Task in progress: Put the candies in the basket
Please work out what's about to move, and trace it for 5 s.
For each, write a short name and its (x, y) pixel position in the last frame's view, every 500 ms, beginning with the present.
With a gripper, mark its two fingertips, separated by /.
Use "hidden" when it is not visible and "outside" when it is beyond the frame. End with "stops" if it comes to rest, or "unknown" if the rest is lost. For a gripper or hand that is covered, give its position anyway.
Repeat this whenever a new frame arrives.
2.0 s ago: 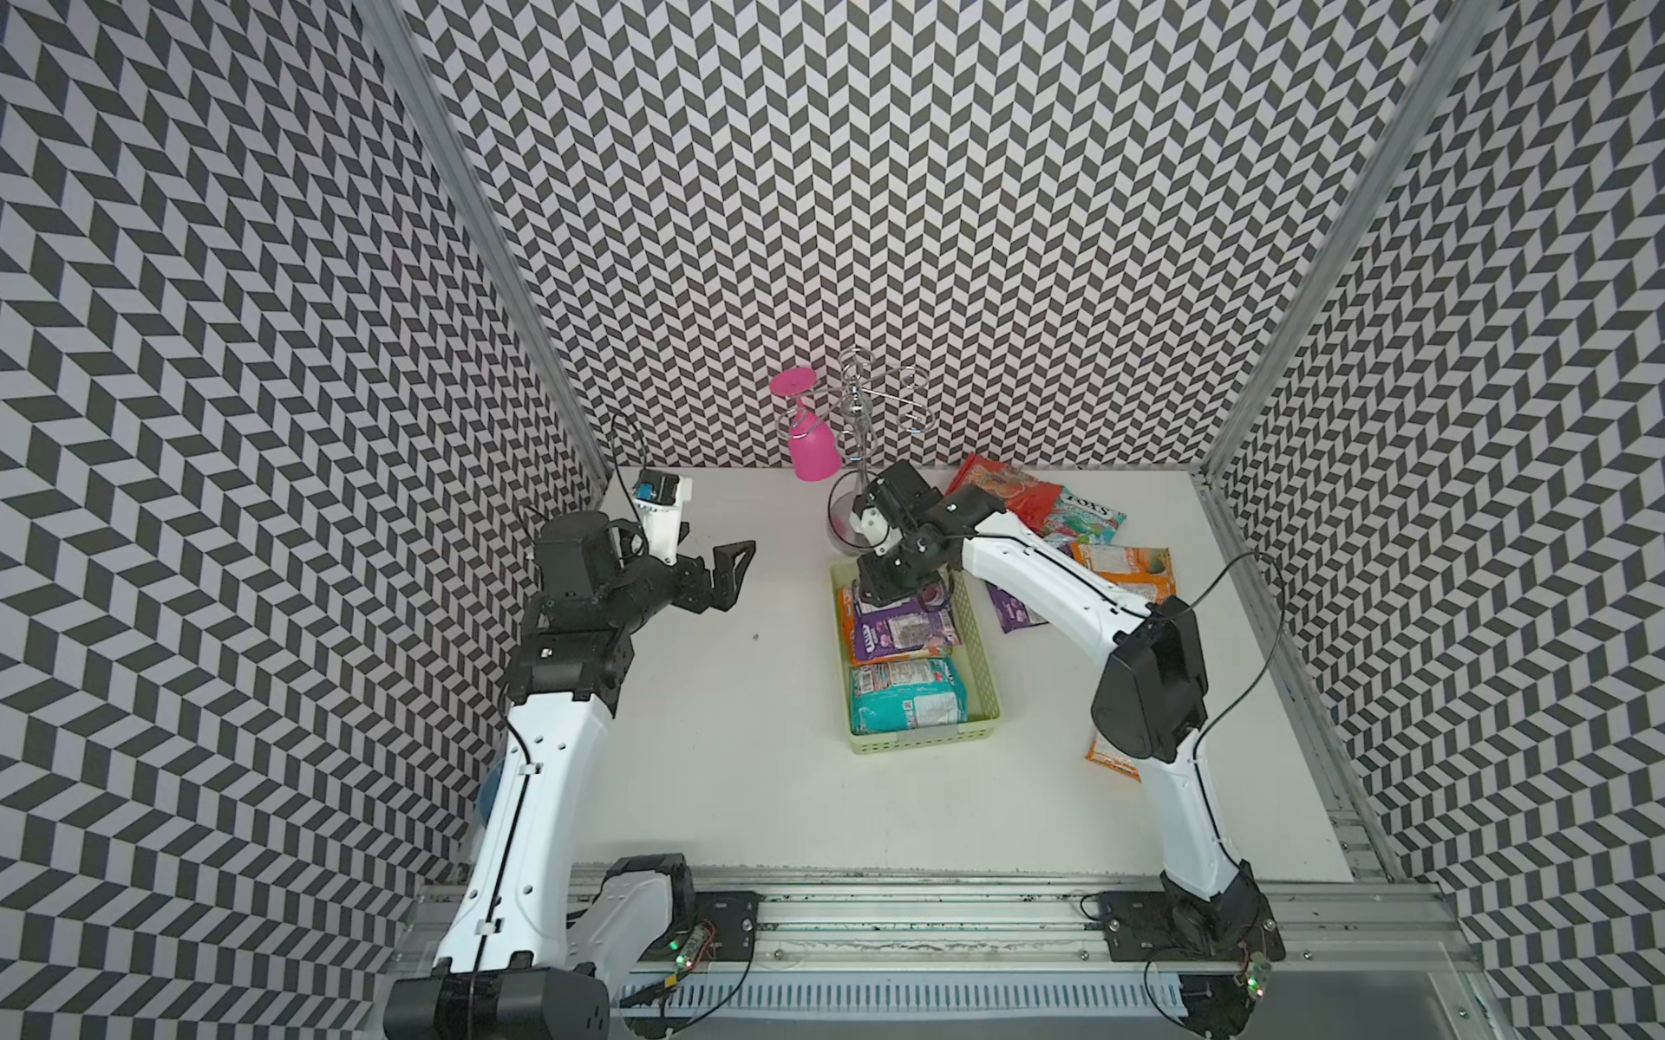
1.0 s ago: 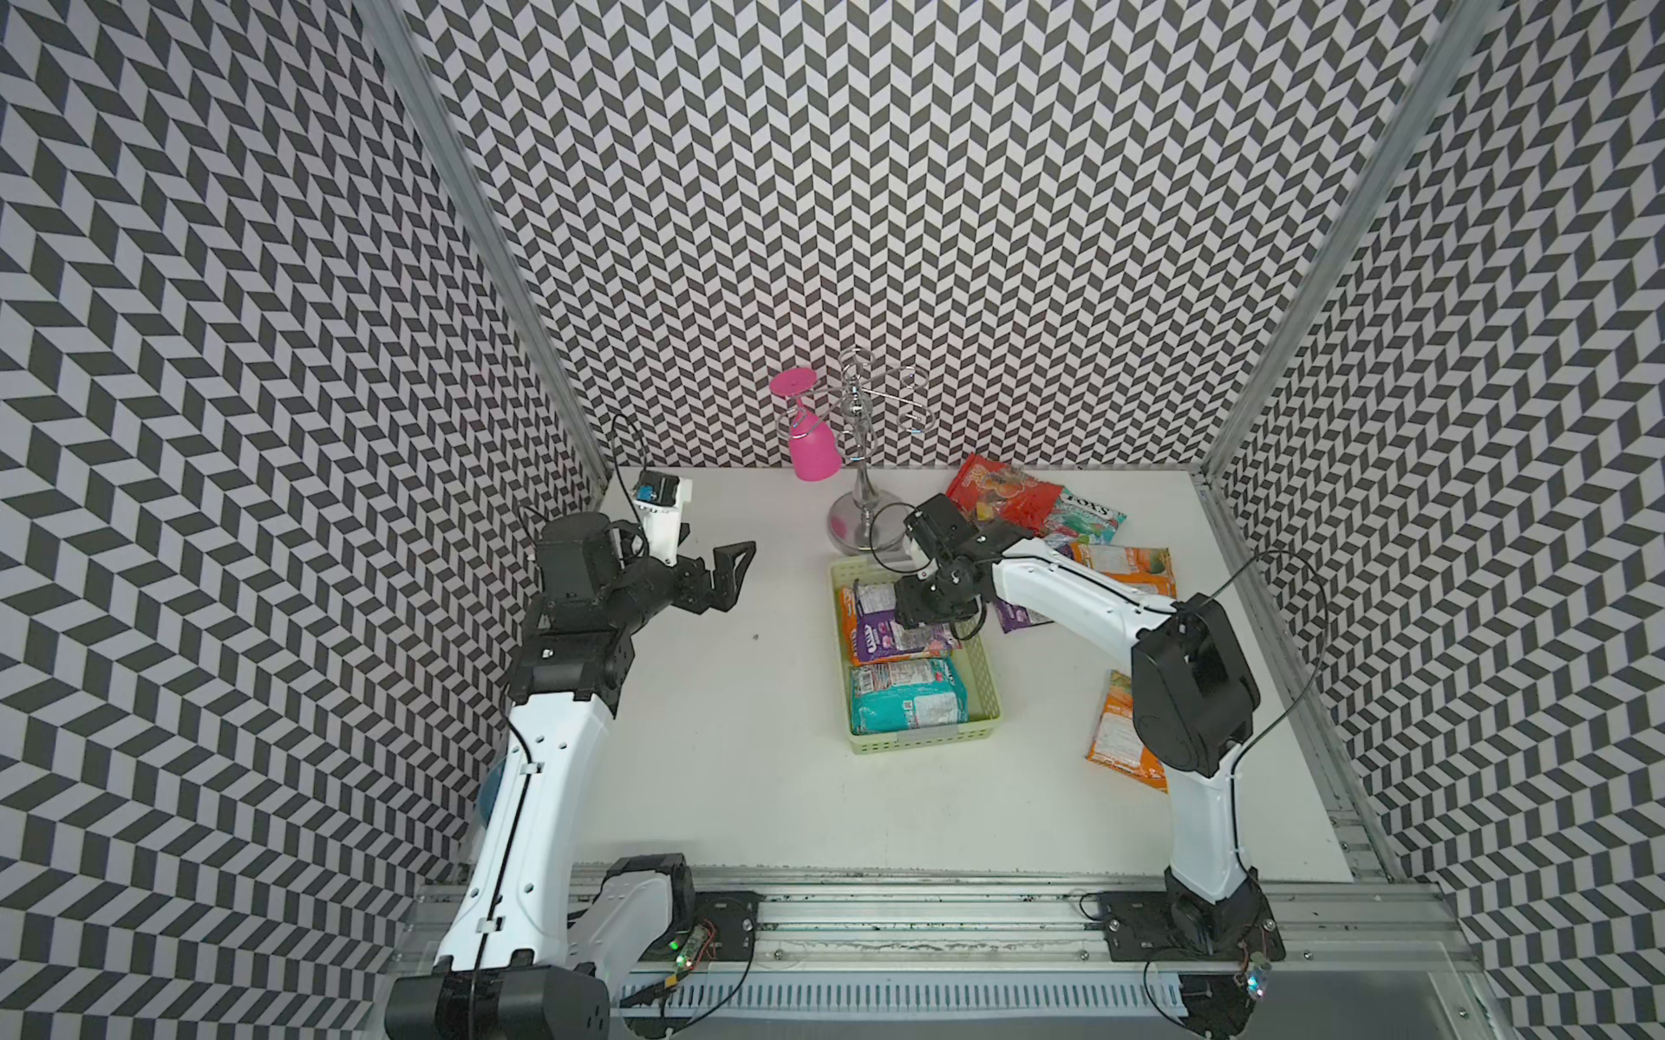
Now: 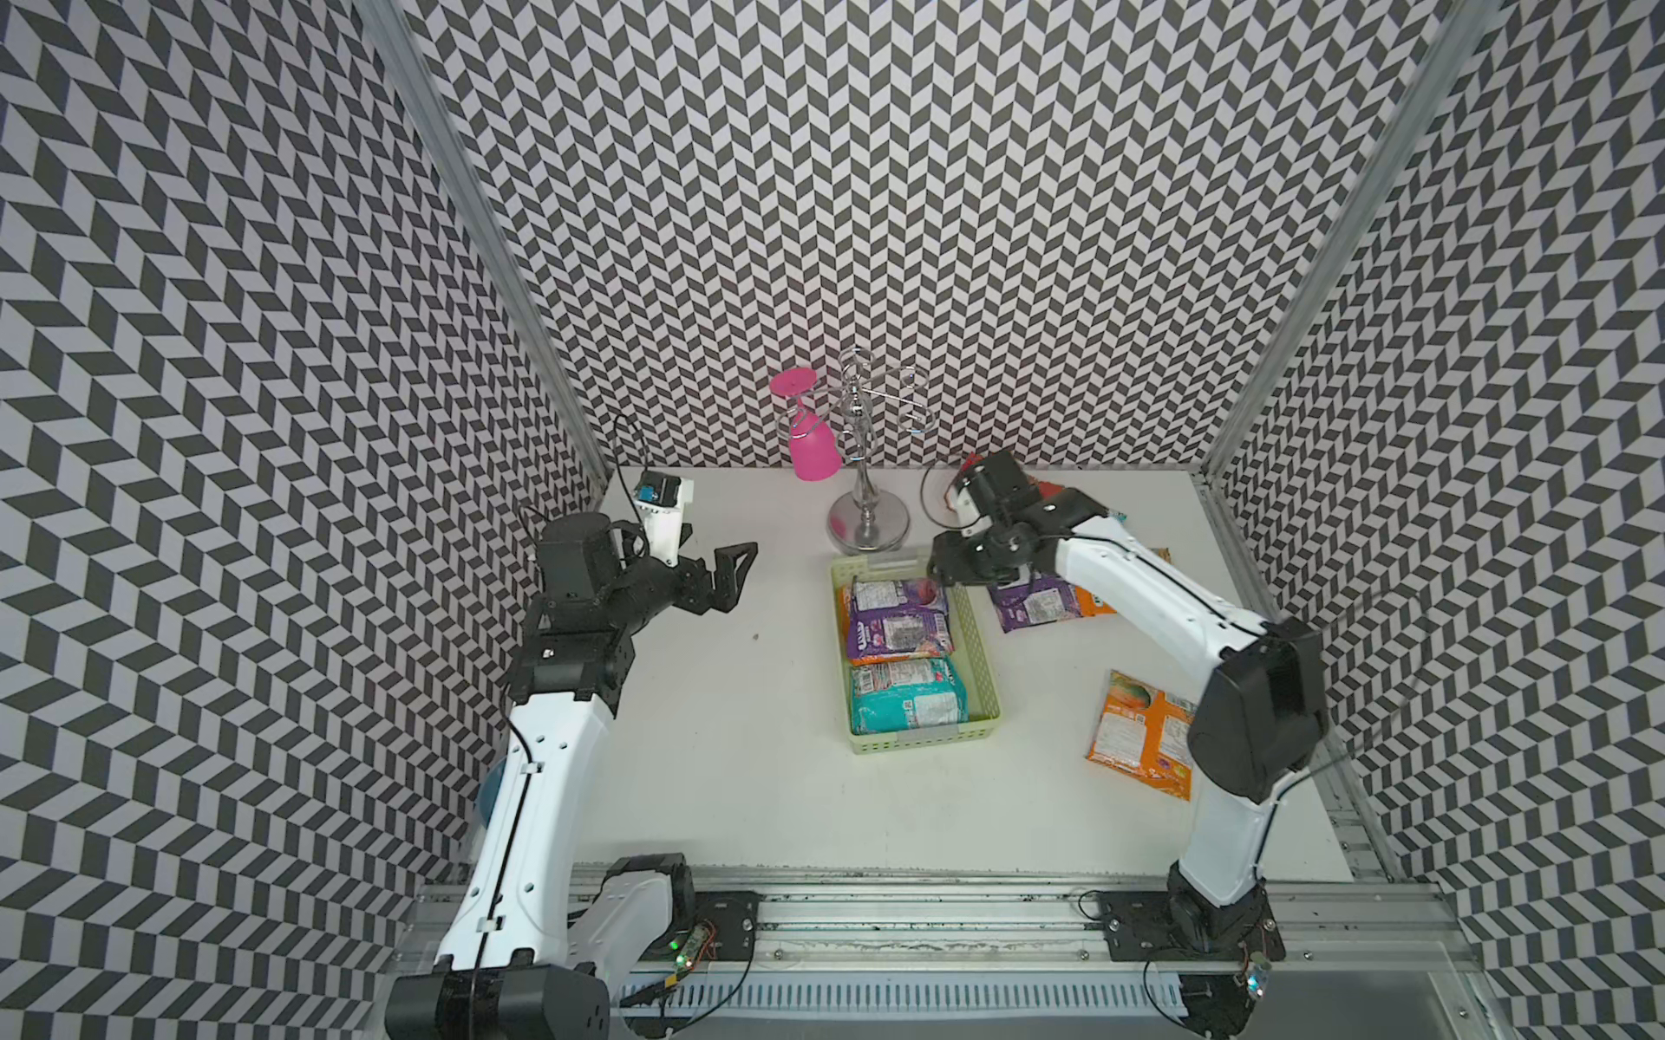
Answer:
orange candy bag: (1145, 733) (1145, 733) (1145, 733) (1145, 733) (1145, 733) (1145, 733) (1142, 722) (1158, 687) (1123, 624) (1080, 558) (1070, 538)
robot's left gripper: (692, 529)/(755, 547) (720, 532)/(778, 557) (735, 546)/(789, 573) (732, 546)/(787, 572) (731, 546)/(786, 572) (731, 545)/(786, 571) (731, 545)/(786, 572) (772, 535)/(821, 582) (864, 537)/(894, 597) (942, 526)/(964, 594) (1005, 524)/(1026, 593)
robot's right gripper: (930, 570)/(964, 571) (1063, 618)/(1125, 641) (1103, 654)/(1148, 702) (1105, 716)/(1134, 773) (1106, 770)/(1127, 825) (1133, 759)/(1152, 803) (1149, 777)/(1151, 781) (1178, 657)/(1179, 659) (1136, 585)/(1137, 587) (1096, 534)/(1096, 536) (1085, 510)/(1085, 512)

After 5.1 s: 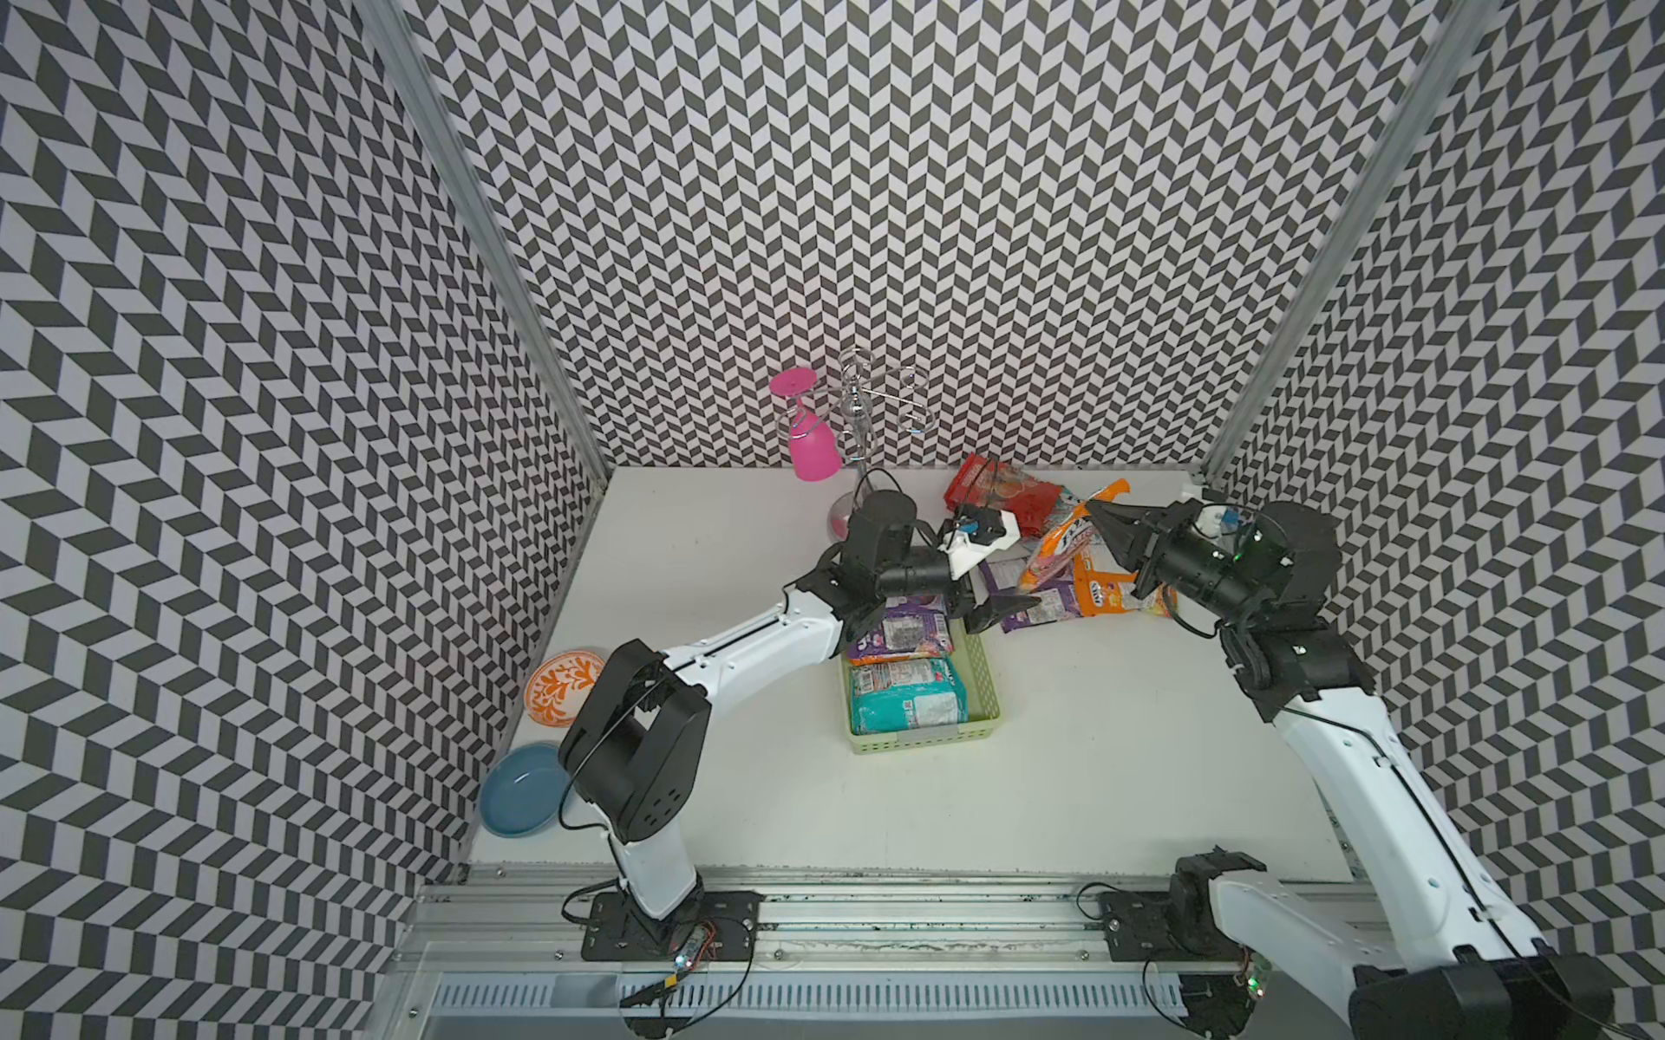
orange candy bag: (1069, 536) (1076, 533) (1051, 530) (980, 550) (921, 603) hidden hidden hidden (903, 689) stops
robot's left gripper: (1018, 529)/(1038, 599) (1048, 539)/(1059, 570) (1031, 550)/(1033, 555) (947, 560)/(950, 566) (932, 626)/(933, 632) (912, 667)/(913, 673) (894, 668)/(895, 673) (937, 648)/(947, 716) (888, 616)/(913, 667) (790, 553)/(841, 600) (731, 562)/(790, 594)
robot's right gripper: (1087, 505)/(1086, 507) (1087, 501)/(1086, 503) (1095, 497)/(1089, 517) (1098, 499)/(1106, 535) (1103, 534)/(1152, 548) (1103, 573)/(1169, 581) (1108, 582)/(1177, 591) (1107, 585)/(1176, 594) (1102, 586)/(1170, 596) (1071, 563)/(1123, 576) (988, 594)/(1018, 593)

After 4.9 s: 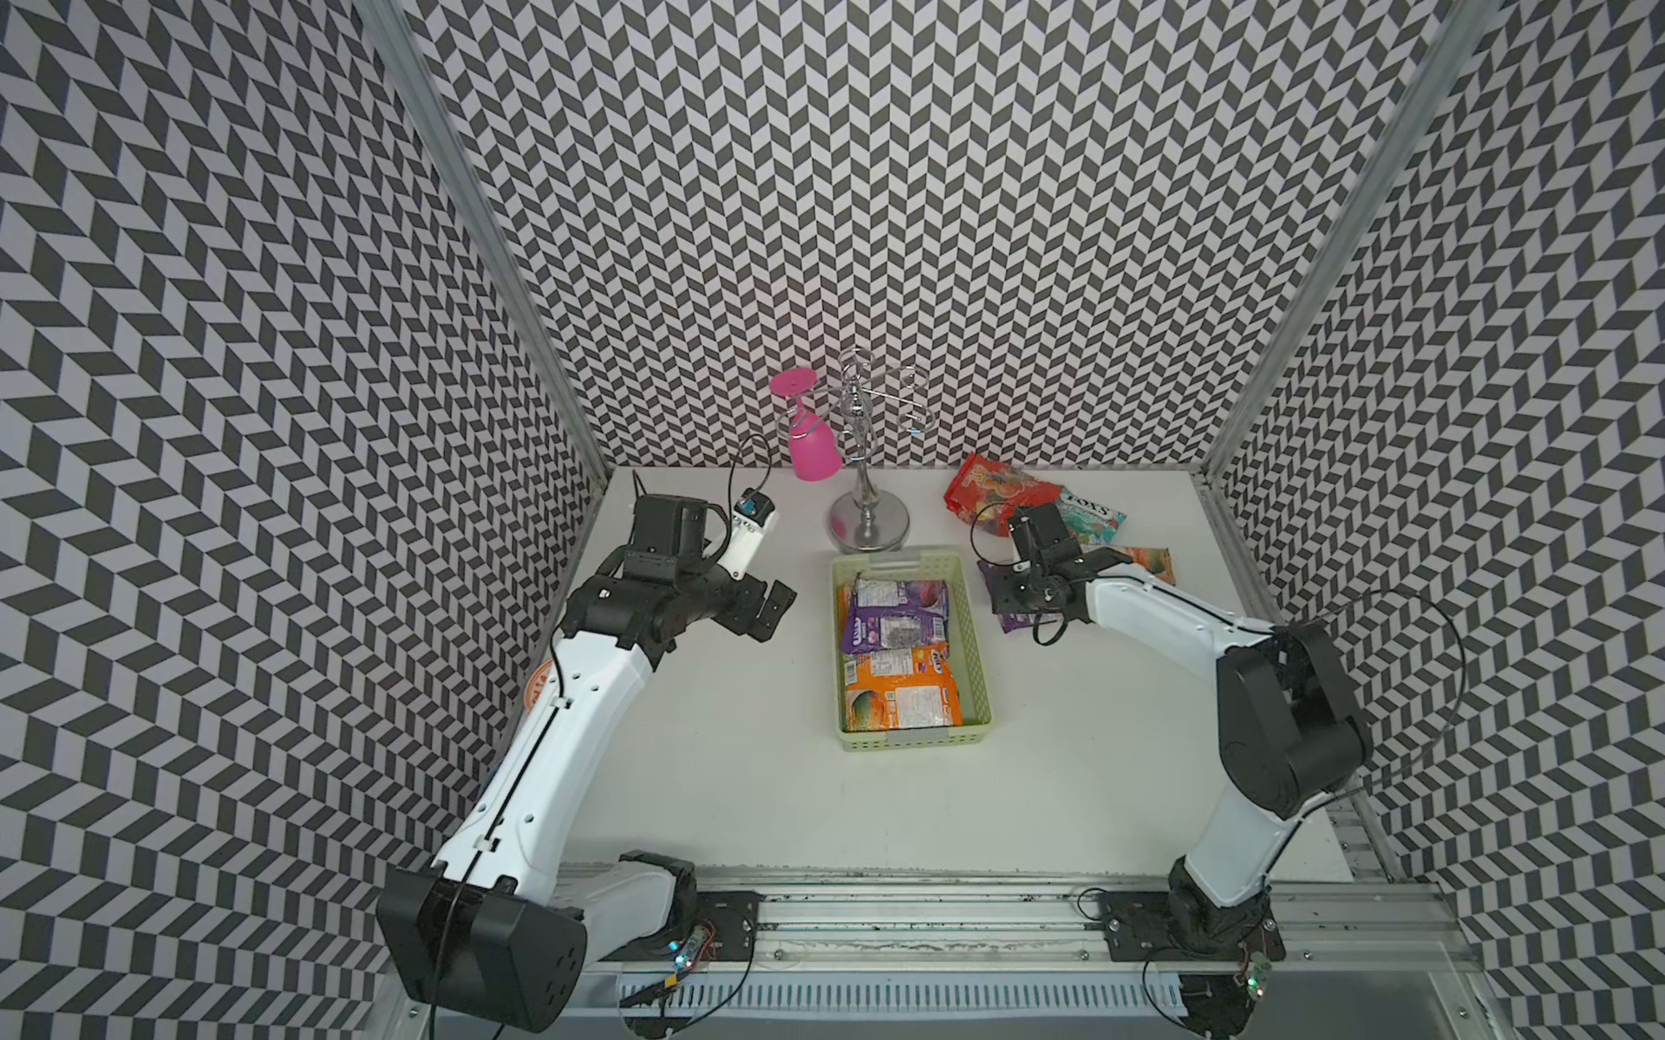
purple candy bag: (1030, 588) (1030, 588) (1030, 588) (1032, 587) (1029, 581) (1005, 557) (1012, 514) (984, 495) (960, 486) (950, 486) (944, 494)
robot's left gripper: (735, 563)/(795, 598) (727, 562)/(786, 590) (724, 561)/(783, 588) (723, 561)/(783, 588) (725, 561)/(783, 588) (776, 565)/(823, 614) (862, 537)/(897, 600) (903, 526)/(937, 588) (922, 499)/(959, 560) (930, 498)/(962, 543) (941, 512)/(947, 520)
robot's right gripper: (995, 590)/(1030, 590) (985, 591)/(1006, 590) (986, 589)/(1001, 587) (995, 587)/(997, 587) (1001, 555)/(1003, 555) (1014, 510)/(1016, 510) (1004, 456)/(1005, 457) (982, 445)/(983, 447) (965, 446)/(966, 447) stops

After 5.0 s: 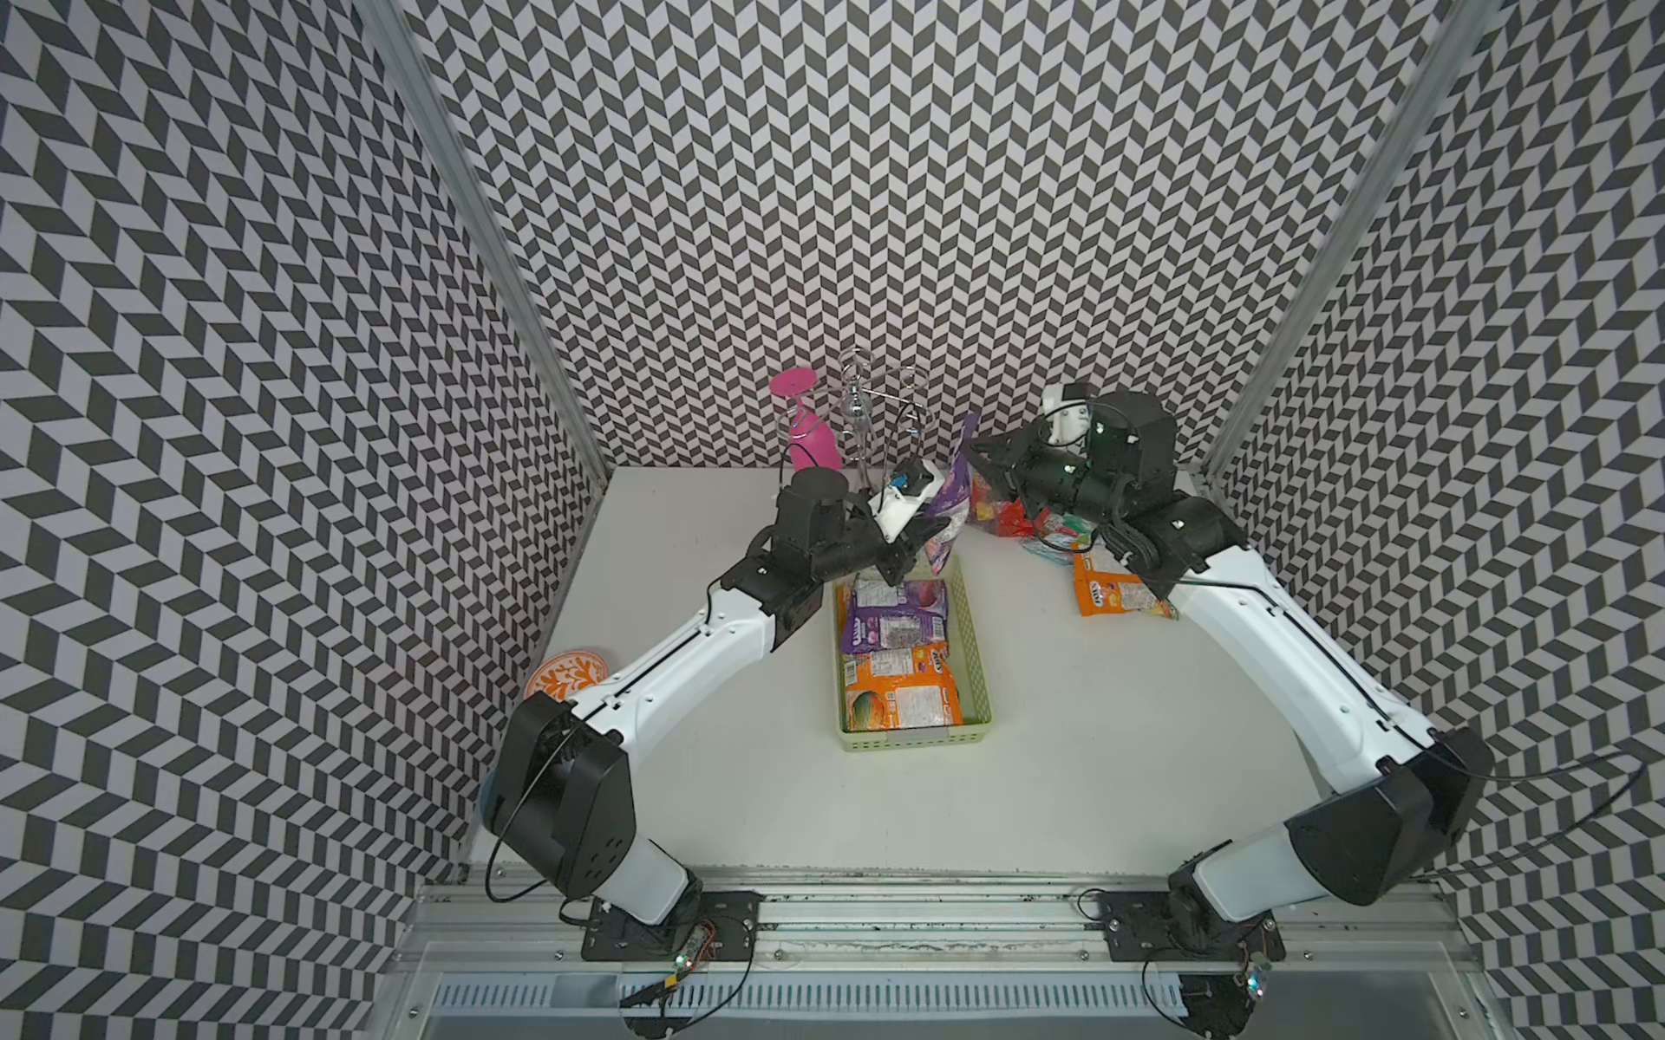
purple candy bag: (944, 494) (910, 524) hidden (892, 608) stops
robot's left gripper: (941, 512)/(947, 520) (892, 547)/(898, 556) (899, 610)/(902, 620) (884, 599)/(886, 609) (889, 584)/(890, 594) (876, 589)/(877, 619) (901, 560)/(922, 626) (818, 513)/(865, 570) (749, 540)/(806, 584) stops
robot's right gripper: (962, 445)/(962, 447) (1058, 442)/(1073, 465) (1080, 515)/(1134, 538) (1094, 569)/(1159, 583) (1097, 563)/(1164, 575) (1100, 564)/(1168, 575) (1103, 563)/(1172, 574) (1090, 559)/(1162, 568) (1045, 563)/(1107, 561) (1051, 580)/(1098, 576) (1067, 585)/(1101, 580)

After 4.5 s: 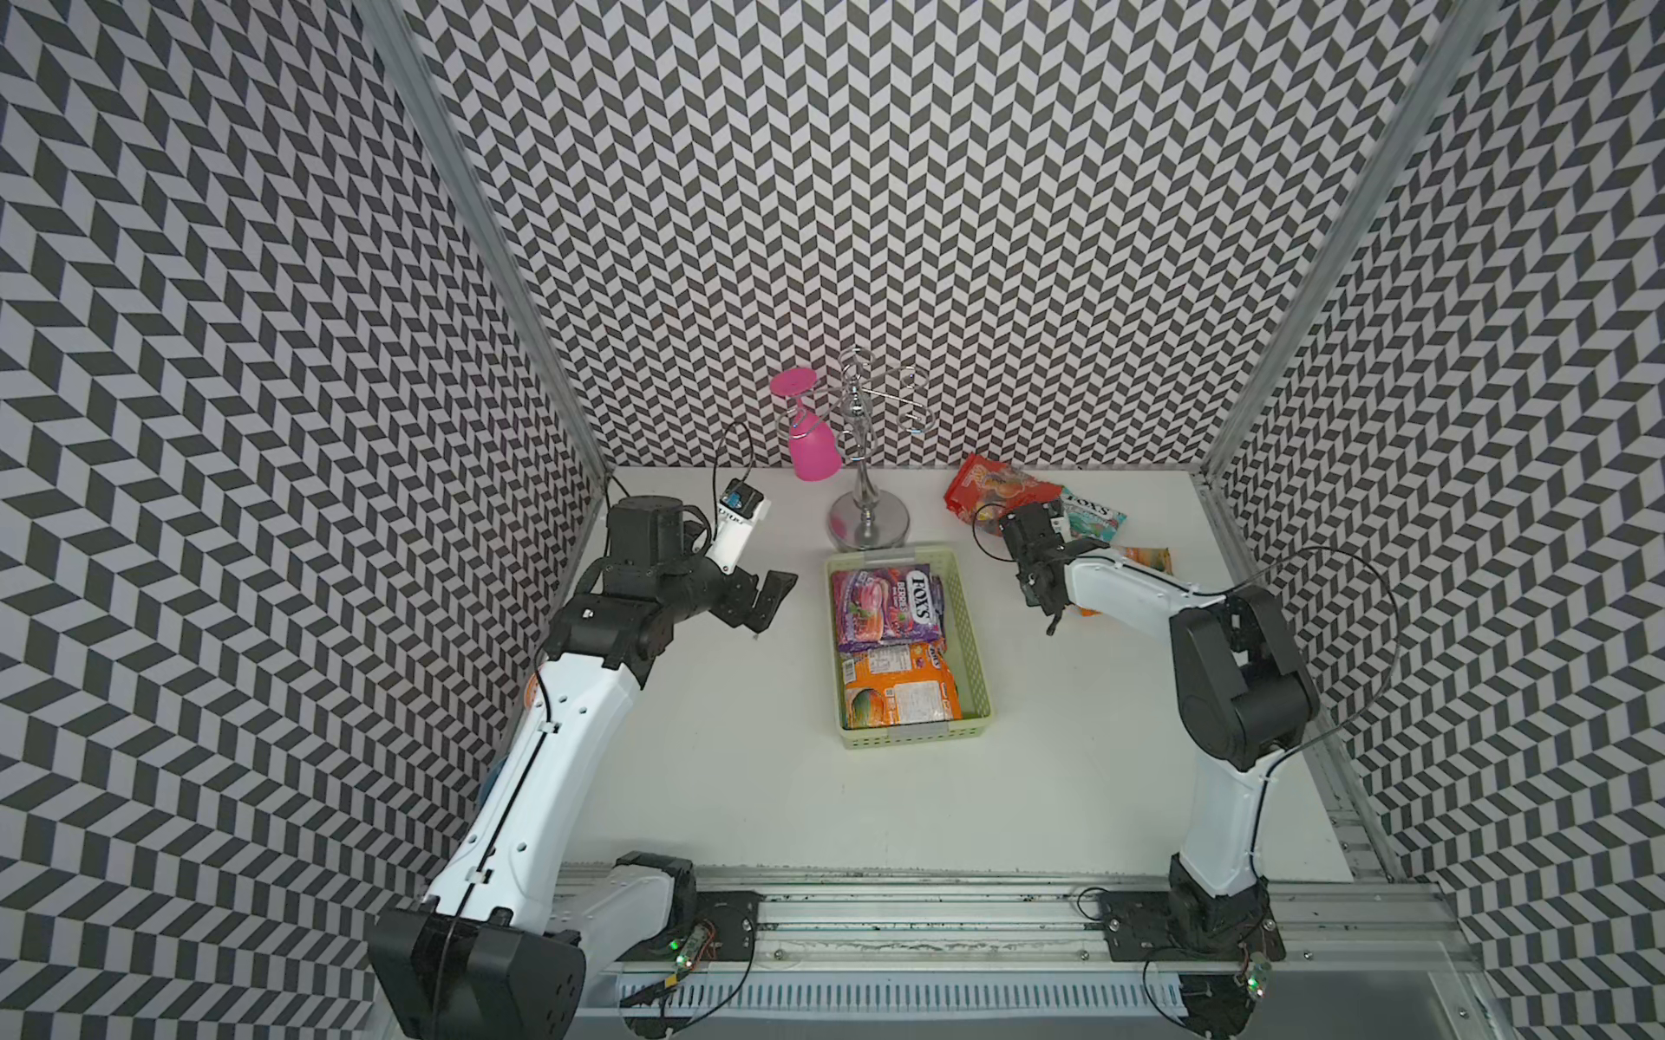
orange candy bag: (1124, 580) (1120, 580) (1116, 580) hidden (1116, 567) (1089, 519) (1022, 528) (978, 574) (963, 570) (951, 561) (935, 565)
robot's left gripper: (736, 542)/(795, 580) (738, 541)/(796, 579) (739, 544)/(796, 582) (734, 545)/(792, 582) (747, 508)/(807, 552) (799, 496)/(851, 549) (852, 495)/(894, 557) (901, 513)/(932, 578) (939, 529)/(964, 585) (954, 548)/(957, 552) (909, 571)/(911, 576)
robot's right gripper: (1051, 580)/(1098, 576) (1067, 585)/(1101, 580) (1089, 586)/(1093, 586) (1108, 573)/(1110, 573) (1123, 547)/(1126, 547) (1092, 501)/(1094, 502) (1029, 512)/(1029, 514) (985, 528)/(985, 530) (977, 522)/(977, 524) (986, 517)/(986, 519) (1079, 486)/(1081, 516)

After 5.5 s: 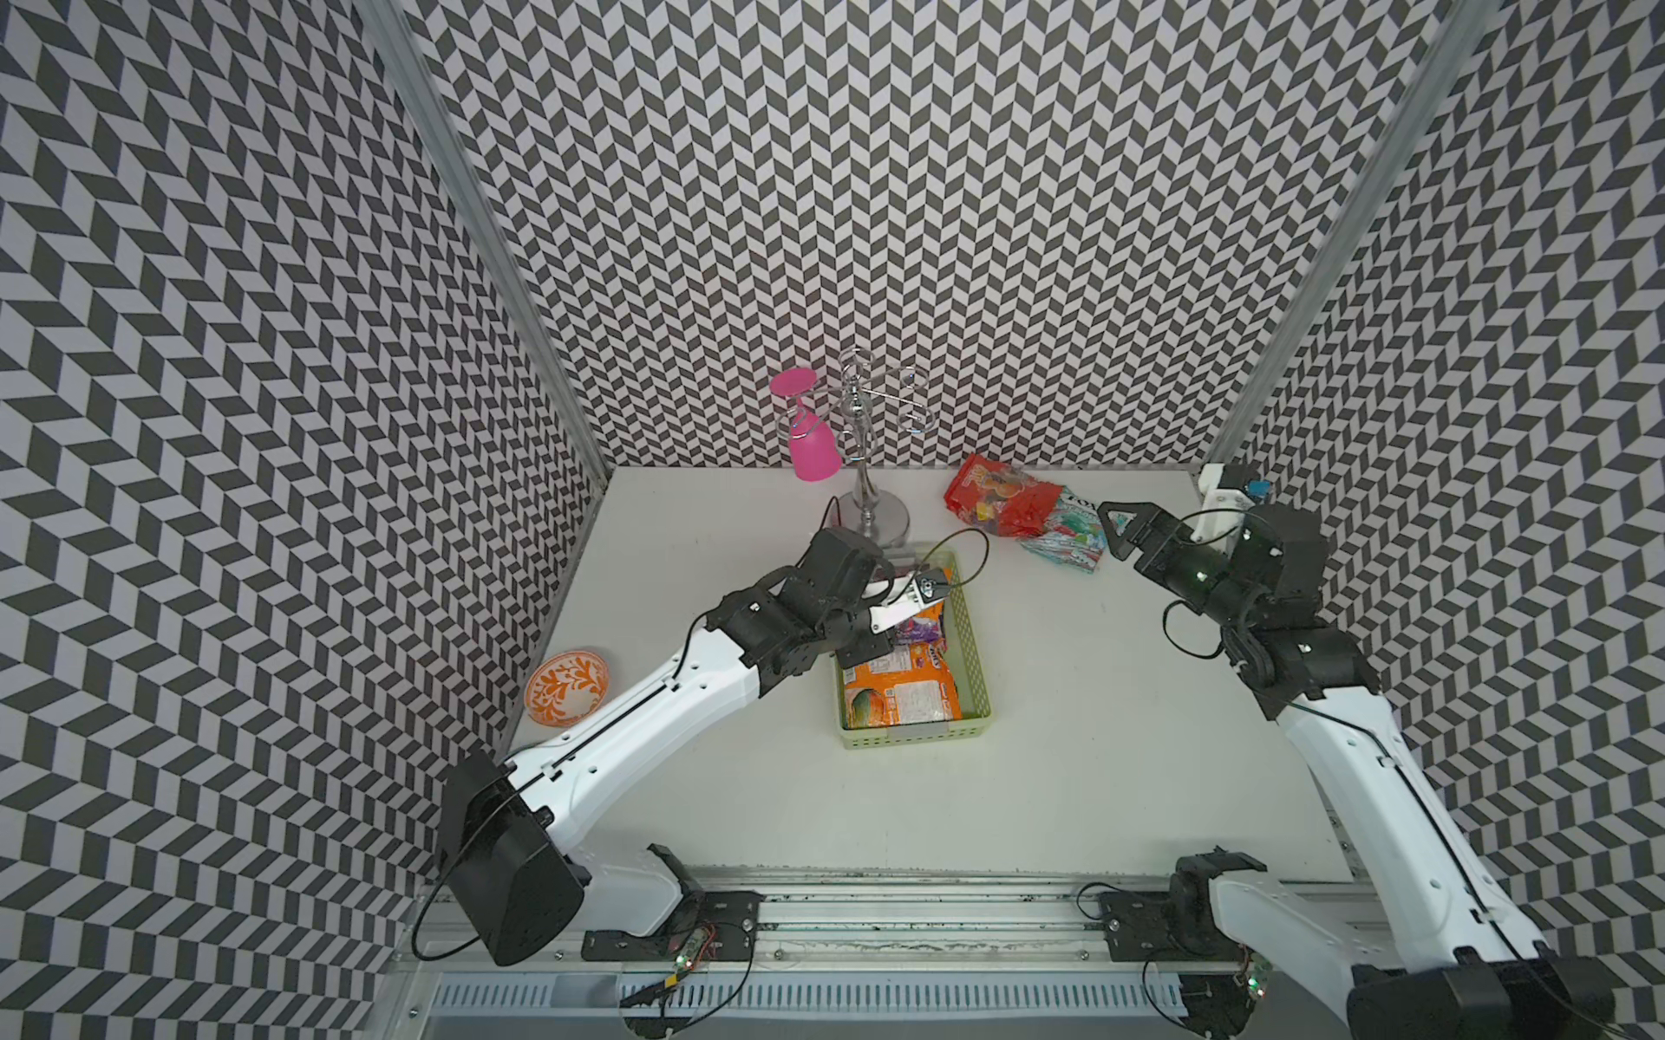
orange candy bag: (900, 624) (890, 671) (898, 684) stops
robot's left gripper: (887, 606)/(889, 612) (883, 632)/(884, 638) (896, 652)/(900, 681) (908, 617)/(920, 665) (873, 642)/(888, 691) (876, 640)/(893, 692) (803, 560)/(846, 613) (749, 552)/(804, 595) stops
robot's right gripper: (1101, 507)/(1141, 532) (1080, 567)/(1141, 574) (1084, 568)/(1151, 569) (1084, 570)/(1153, 570) (1083, 569)/(1152, 570) (1067, 563)/(1135, 565) (1046, 557)/(1099, 549) (1024, 546)/(1065, 538) (1035, 494)/(1059, 510) (1021, 500)/(1037, 524) (1015, 511)/(1028, 536)

